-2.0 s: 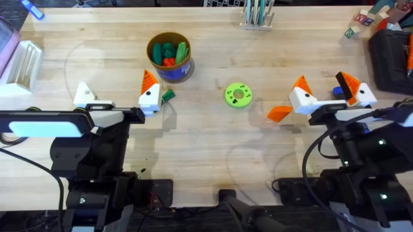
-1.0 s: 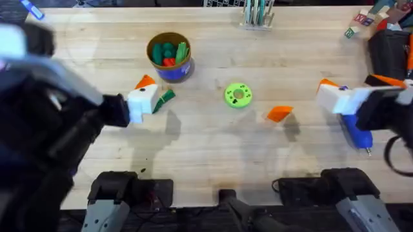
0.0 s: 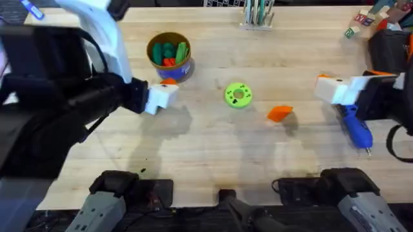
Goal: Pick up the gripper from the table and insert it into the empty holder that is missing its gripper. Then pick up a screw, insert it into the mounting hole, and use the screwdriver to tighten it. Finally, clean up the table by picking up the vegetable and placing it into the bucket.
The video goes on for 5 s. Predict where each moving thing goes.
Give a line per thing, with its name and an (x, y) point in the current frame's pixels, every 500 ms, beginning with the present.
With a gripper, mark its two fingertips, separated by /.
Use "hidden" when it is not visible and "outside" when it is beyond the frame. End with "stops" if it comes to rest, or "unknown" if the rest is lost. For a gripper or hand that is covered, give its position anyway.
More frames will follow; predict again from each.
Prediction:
left gripper: (111, 61)/(174, 79) (130, 26)/(200, 64) (140, 32)/(209, 74) (149, 56)/(214, 97) (158, 75)/(216, 111) (164, 82)/(216, 117) (165, 82)/(217, 118) (168, 84)/(219, 121) (169, 85)/(219, 122) stops
right gripper: (319, 75)/(366, 72) (315, 105)/(356, 100) (313, 124)/(352, 117) (313, 124)/(352, 117) (313, 124)/(352, 117) (313, 124)/(352, 117) (313, 115)/(353, 109) (312, 94)/(354, 88) (297, 104)/(328, 87) (282, 120)/(303, 95) (279, 121)/(296, 100)

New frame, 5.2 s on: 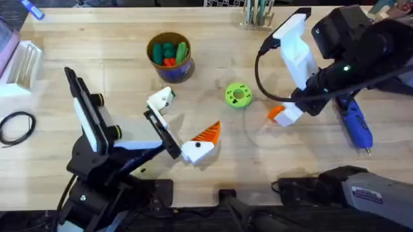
orange gripper finger: (279, 113) (279, 113) (281, 112) (257, 88) (212, 86) (191, 98) (185, 101) (179, 97) (175, 93) (173, 93) (176, 96)
left gripper: (170, 87)/(219, 121) (170, 87)/(219, 121) (170, 87)/(219, 121) (170, 87)/(219, 121) (170, 87)/(219, 121) (170, 87)/(219, 121) (170, 87)/(219, 121) (165, 85)/(216, 116) (161, 84)/(213, 112) (162, 84)/(214, 112) (177, 88)/(217, 117)
right gripper: (279, 120)/(295, 101) (279, 121)/(293, 103) (280, 116)/(286, 108) (254, 88)/(259, 86) (213, 83)/(217, 89) (197, 92)/(203, 102) (191, 94)/(197, 104) (183, 90)/(190, 100) (177, 86)/(184, 97) (174, 85)/(181, 96) (174, 87)/(182, 97)

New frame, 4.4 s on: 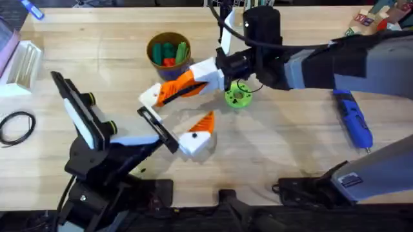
orange gripper finger: (173, 92) (175, 95) (178, 98) (181, 101) stops
small black screw: (235, 101) (235, 101) (235, 101) (235, 101) (235, 101) (235, 101) hidden hidden hidden hidden (243, 73)
lime green screw holder ring: (238, 95) (238, 95) (238, 95) (238, 95) (238, 95) (238, 95) (238, 95) (238, 95) (238, 95) (242, 92) (245, 88)
left gripper: (159, 83)/(213, 111) (174, 87)/(216, 116) (189, 92)/(219, 121) (199, 96)/(222, 127) (202, 99)/(224, 132) stops
right gripper: (174, 84)/(181, 96) (174, 86)/(182, 97) (174, 88)/(184, 97) (175, 87)/(185, 95) (189, 75)/(199, 84) (217, 69)/(232, 73) (227, 98)/(243, 92) (229, 104)/(241, 98) (232, 102)/(237, 99) (237, 87)/(241, 86) (233, 74)/(236, 74)

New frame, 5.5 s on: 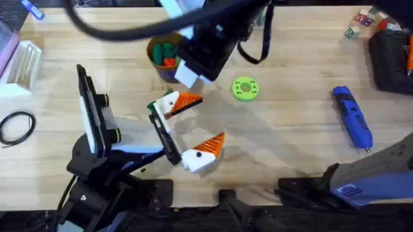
orange gripper finger: (183, 103) (183, 103) (183, 103) (183, 103) (183, 103) (183, 103) (183, 103) (183, 103) (188, 109) (195, 118) (195, 118)
small black screw: hidden hidden hidden hidden hidden (171, 102) (171, 102) (171, 102) (175, 110) (180, 119) (180, 119)
left gripper: (203, 99)/(225, 132) (203, 99)/(225, 132) (203, 99)/(224, 132) (203, 99)/(224, 132) (203, 99)/(224, 132) (203, 99)/(224, 132) (203, 99)/(224, 132) (203, 99)/(224, 132) (206, 105)/(219, 125) (212, 113)/(213, 115) (212, 113)/(213, 115)
right gripper: (187, 82)/(190, 81) (170, 100)/(174, 99) (170, 102)/(173, 101) (169, 102)/(173, 101) (166, 106)/(174, 100) (169, 95)/(188, 81) (205, 89)/(231, 67) (252, 124)/(275, 90) (274, 132)/(298, 100) (281, 116)/(308, 90) (300, 99)/(319, 80)

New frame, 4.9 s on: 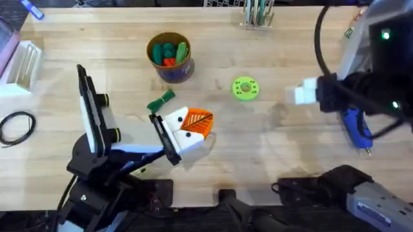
blue electric screwdriver: (353, 119) (353, 119) (353, 119) (353, 119) (353, 119) (350, 92) (347, 65) (306, 35) (237, 37) (194, 46) (178, 56)
right gripper: (290, 103)/(310, 82) (337, 84)/(358, 70) (333, 103)/(356, 89) (331, 112)/(356, 98) (337, 112)/(354, 103) (337, 82)/(356, 76) (337, 51)/(358, 48) (307, 10)/(326, 9) (234, 11)/(252, 0) (180, 39)/(201, 13) (163, 55)/(181, 27)

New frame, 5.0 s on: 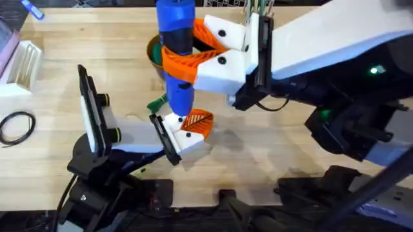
orange gripper finger: (195, 118) (195, 118) (195, 118) (195, 118) (195, 118) (195, 118) (195, 118) (194, 117) (187, 113) (166, 103) (148, 95)
small black screw: (180, 119) (180, 119) (180, 119) (180, 119) (180, 119) (180, 119) (180, 119) (180, 118) (174, 113) (152, 102) (134, 94)
blue electric screwdriver: (178, 56) (175, 59) (173, 61) (173, 59) (189, 36) (248, 31) hidden hidden hidden hidden (285, 67)
left gripper: (212, 113)/(213, 115) (212, 113)/(213, 115) (212, 113)/(213, 115) (212, 113)/(213, 115) (212, 113)/(213, 115) (212, 113)/(213, 115) (212, 113)/(213, 115) (211, 113)/(213, 116) (205, 109)/(214, 117) (181, 97)/(204, 104) (162, 88)/(197, 94)
right gripper: (163, 55)/(181, 27) (159, 58)/(179, 30) (157, 59)/(176, 31) (157, 58)/(177, 29) (174, 35)/(195, 8) (250, 46)/(262, 27) (276, 82)/(280, 65) (274, 81)/(279, 60) (267, 87)/(283, 50) (268, 69)/(290, 43) (269, 54)/(296, 37)

